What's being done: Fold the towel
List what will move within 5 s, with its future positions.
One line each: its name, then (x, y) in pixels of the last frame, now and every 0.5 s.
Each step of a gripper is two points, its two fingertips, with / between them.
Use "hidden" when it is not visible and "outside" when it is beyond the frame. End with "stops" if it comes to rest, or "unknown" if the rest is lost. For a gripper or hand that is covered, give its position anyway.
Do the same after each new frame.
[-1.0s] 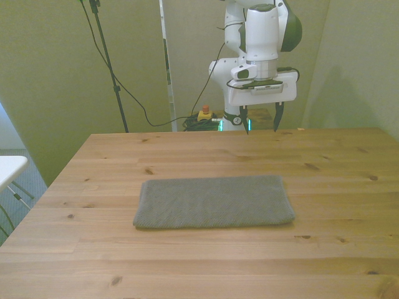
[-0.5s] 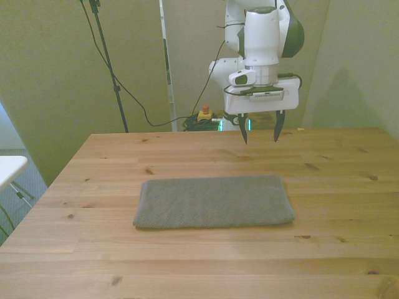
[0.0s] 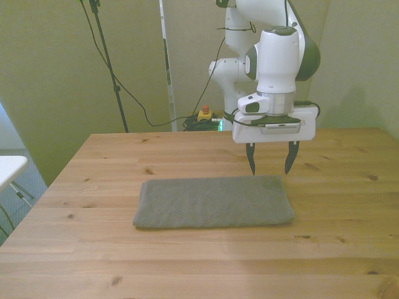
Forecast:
gripper: (255, 172)/(285, 171) (273, 184)/(303, 190) (265, 179)/(293, 189) (263, 180)/(288, 192) (270, 182)/(292, 194) (252, 179)/(274, 193) (243, 185)/(266, 199) (251, 190)/(269, 200) (256, 193)/(266, 198) (260, 192)/(261, 193) (255, 179)/(256, 180)

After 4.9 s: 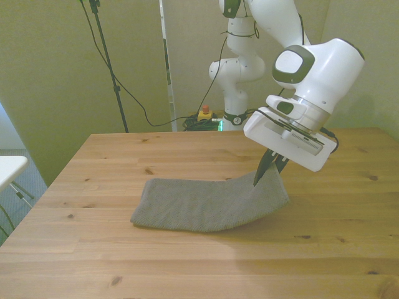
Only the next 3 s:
gray towel: (211, 202) (200, 200) (191, 197) (185, 198) (180, 199) stops
gripper: (257, 182)/(257, 182) (240, 174)/(240, 175) (208, 170)/(208, 170) (185, 170)/(185, 170) (178, 182)/(178, 182) (169, 186)/(174, 187) (155, 174)/(169, 178)

